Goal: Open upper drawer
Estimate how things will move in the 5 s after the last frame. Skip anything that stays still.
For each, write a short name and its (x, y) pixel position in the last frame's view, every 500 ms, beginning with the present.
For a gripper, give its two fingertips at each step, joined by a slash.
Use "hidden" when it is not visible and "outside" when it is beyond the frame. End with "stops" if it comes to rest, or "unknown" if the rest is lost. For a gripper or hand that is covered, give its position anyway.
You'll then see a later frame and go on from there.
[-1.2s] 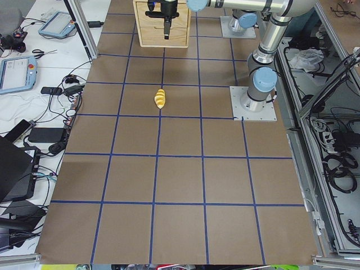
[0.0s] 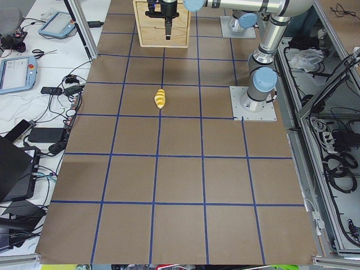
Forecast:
wooden drawer with black handle: (161, 7) (161, 7) (161, 7) (161, 7) (161, 7) (161, 16) (161, 22) (161, 29) stops
black robot gripper: (168, 39)/(168, 37) (166, 35)/(166, 33) (163, 31)/(163, 29) (161, 29)/(161, 26) (159, 31)/(159, 28) (158, 43)/(158, 40) (160, 49)/(160, 47) (162, 54)/(162, 52) (164, 49)/(164, 47) (165, 44)/(165, 41) (167, 38)/(167, 35)

